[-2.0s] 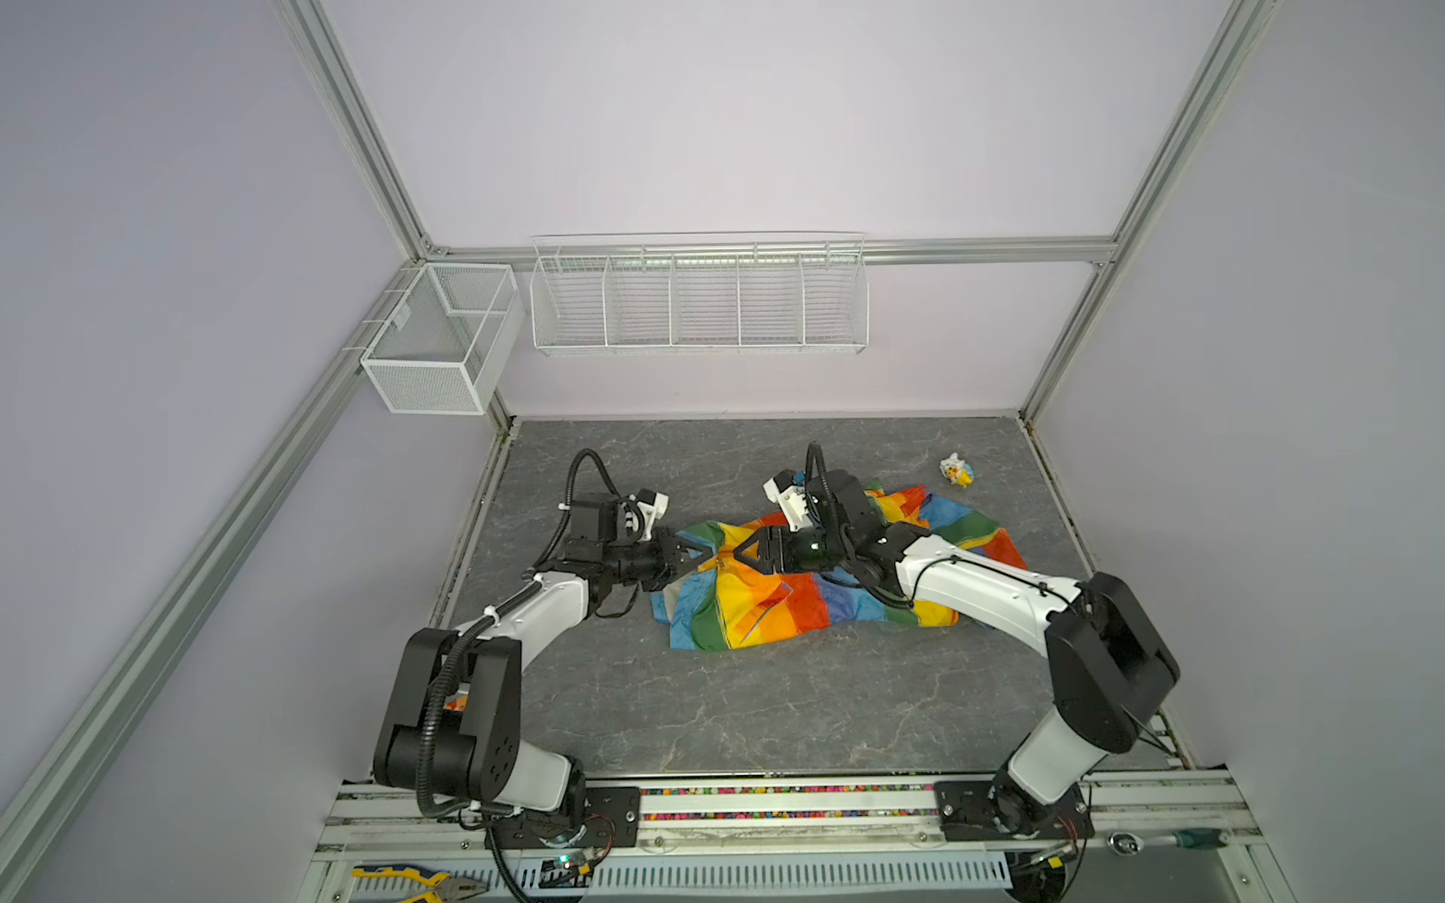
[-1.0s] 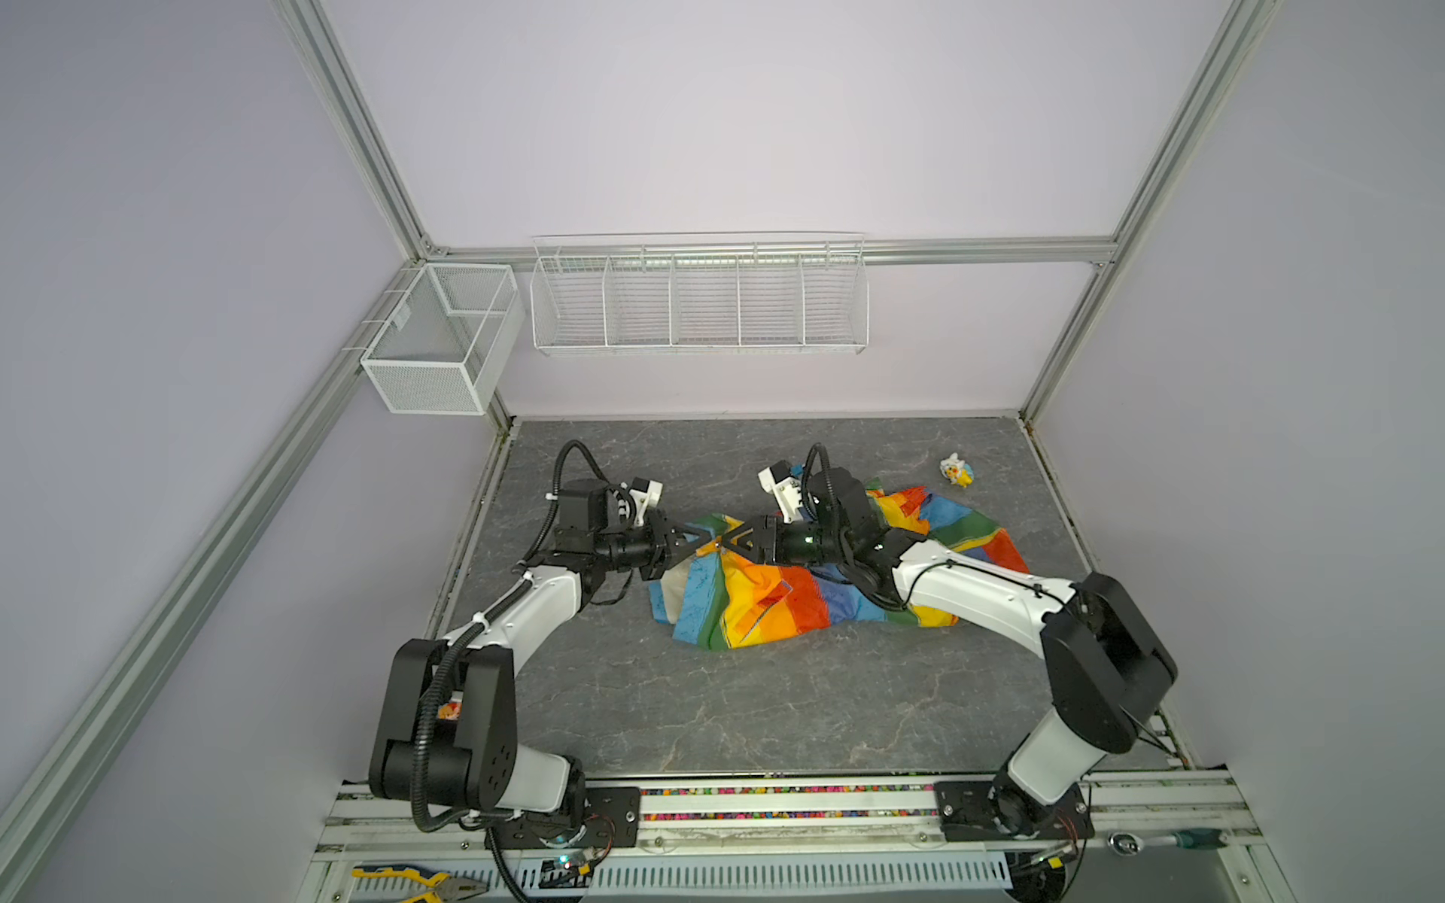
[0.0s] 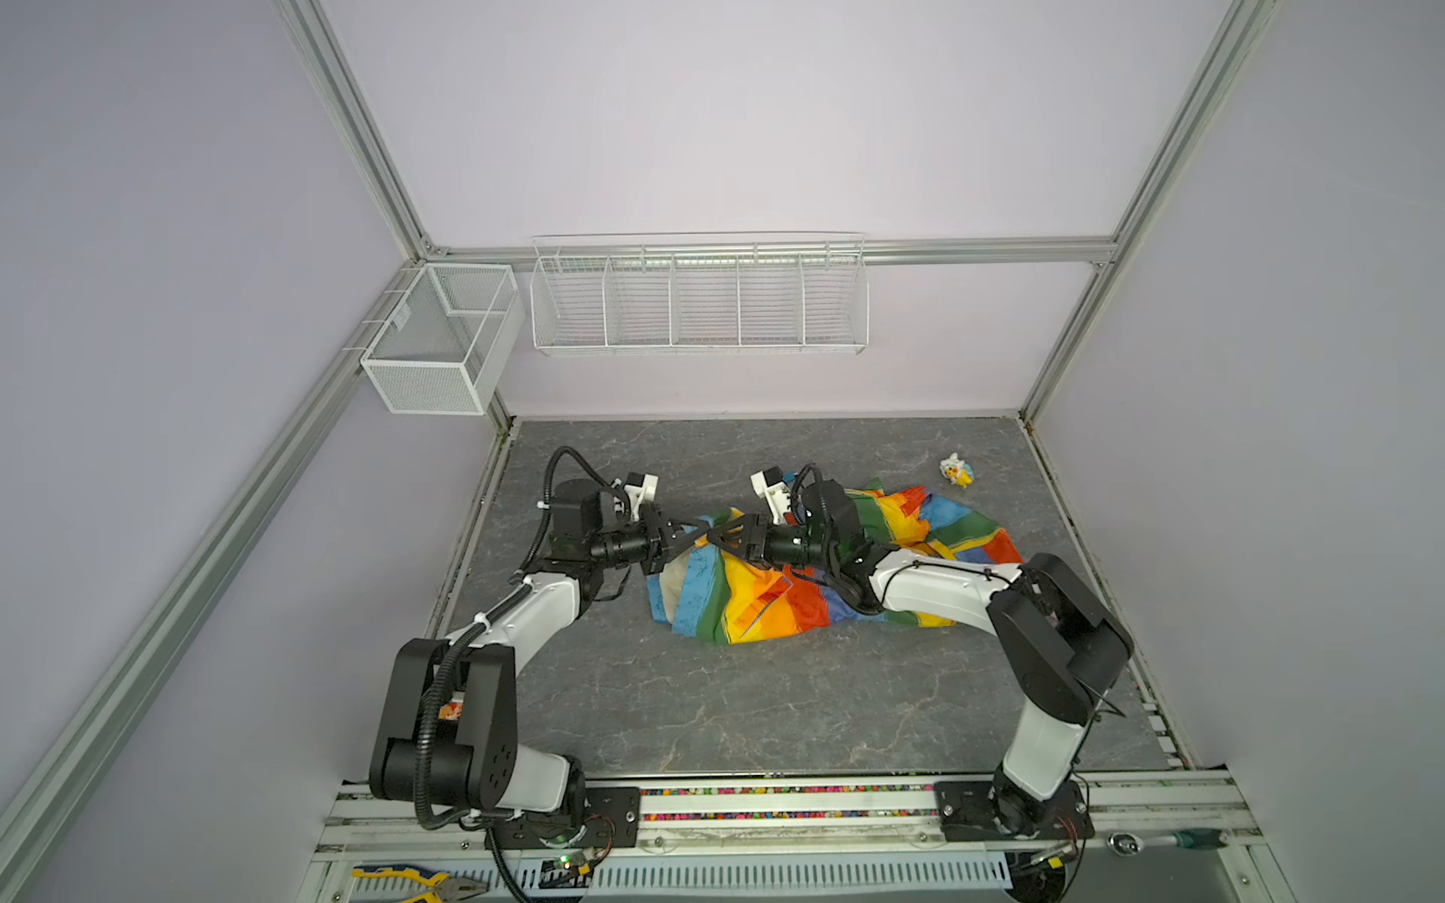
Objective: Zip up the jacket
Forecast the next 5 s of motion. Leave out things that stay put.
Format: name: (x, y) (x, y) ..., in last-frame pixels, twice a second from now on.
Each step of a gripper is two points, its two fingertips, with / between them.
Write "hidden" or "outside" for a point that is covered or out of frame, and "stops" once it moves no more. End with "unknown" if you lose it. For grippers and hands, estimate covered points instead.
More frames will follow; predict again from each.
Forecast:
left gripper: (704, 528)/(704, 535) (707, 529)/(707, 536) (707, 531)/(704, 542) (707, 531)/(698, 553) (707, 537)/(695, 564) (709, 540)/(707, 546) (700, 546)/(700, 553) (691, 552)/(691, 559) (680, 555)/(680, 562) (668, 551)/(668, 558) (658, 544)/(658, 550)
right gripper: (709, 533)/(709, 540) (711, 535)/(711, 542) (716, 537)/(716, 544) (722, 542)/(722, 549) (720, 540)/(720, 546) (720, 542)/(720, 549) (729, 544)/(729, 551) (741, 548)/(741, 555) (751, 548)/(751, 554) (761, 543)/(761, 549) (774, 537)/(774, 544)

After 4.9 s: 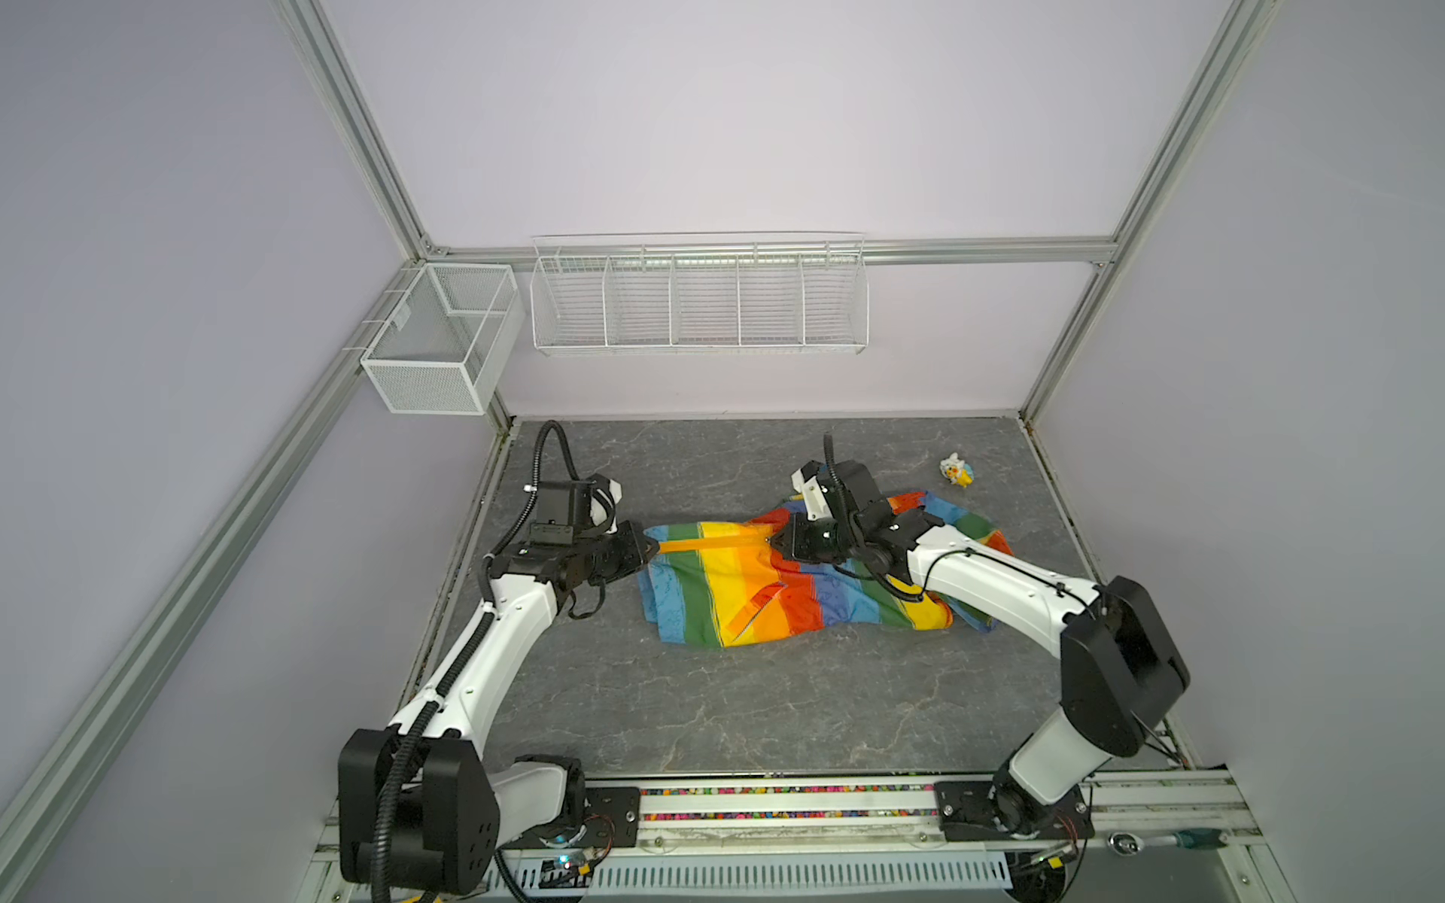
rainbow striped jacket: (824, 571) (817, 571) (816, 571) (815, 571) (818, 571) (821, 571) (824, 571) (826, 571) (826, 571) (824, 567) (792, 490)
left gripper: (659, 544)/(659, 551) (655, 542)/(655, 549) (655, 542)/(655, 549) (655, 542)/(655, 549) (654, 542)/(654, 549) (653, 542)/(653, 549) (653, 542)/(653, 549) (653, 542)/(653, 549) (653, 542)/(653, 549) (653, 524)/(653, 531) (643, 419)/(643, 427)
right gripper: (770, 537)/(770, 544) (788, 535)/(788, 542) (806, 536)/(806, 543) (825, 537)/(825, 544) (845, 537)/(845, 544) (869, 537)/(869, 544) (894, 538)/(894, 544) (915, 539)/(915, 546) (928, 540)/(928, 546) (921, 522)/(921, 529) (922, 426)/(922, 433)

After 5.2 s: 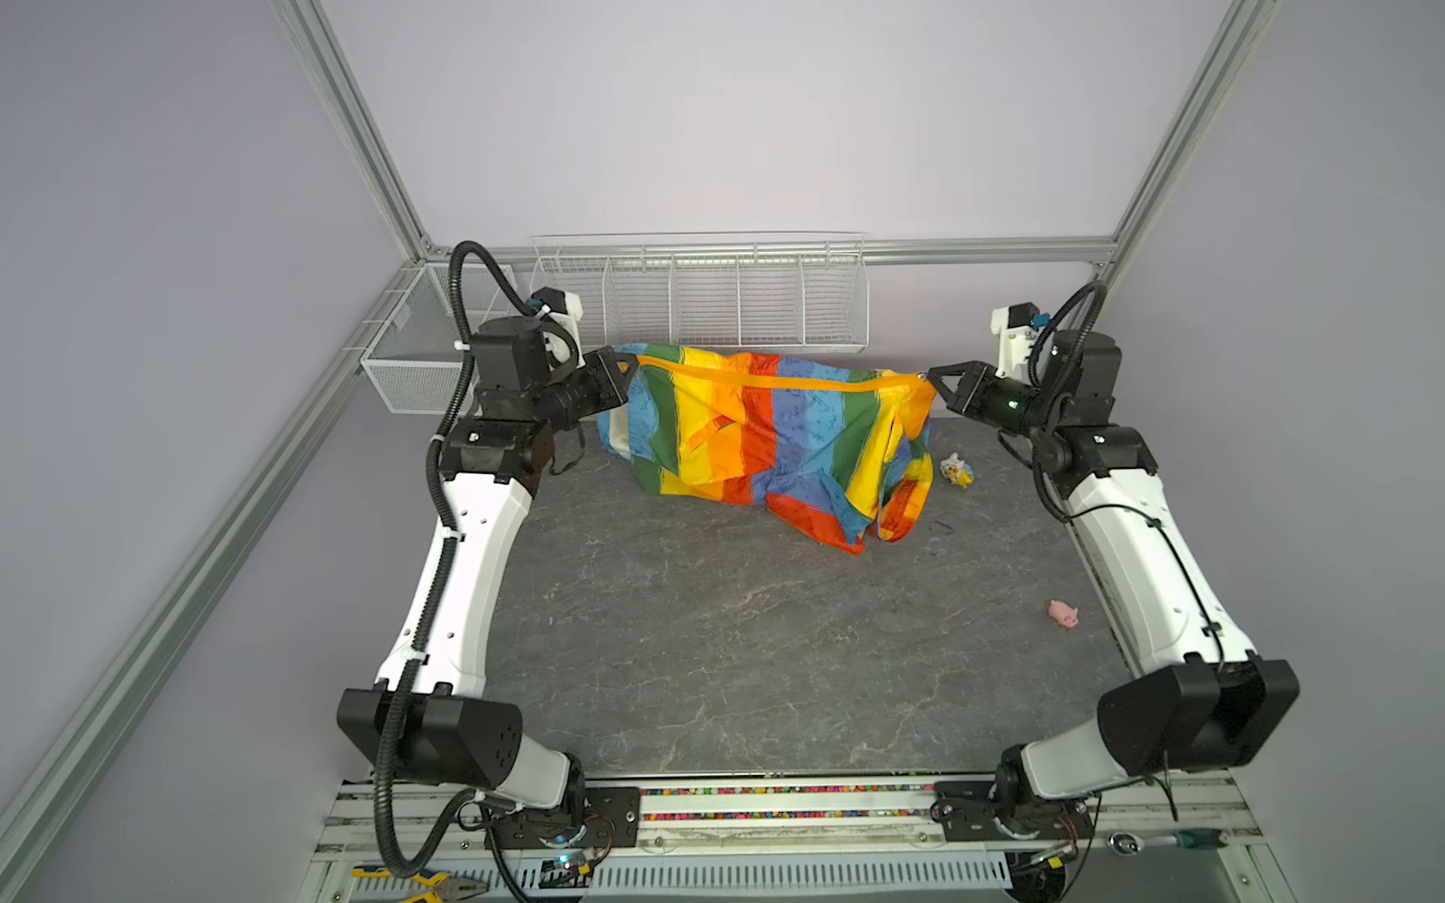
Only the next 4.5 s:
rainbow striped jacket: (772, 440) (775, 506) (774, 533) stops
left gripper: (637, 357)/(637, 366) (638, 526)/(638, 533) (619, 557)/(627, 582) (600, 533)/(614, 568) stops
right gripper: (926, 370)/(926, 377) (903, 517)/(903, 524) (928, 530)/(921, 551) (956, 508)/(947, 538) (966, 531)/(960, 558) (955, 538)/(949, 564) (944, 546)/(939, 571) stops

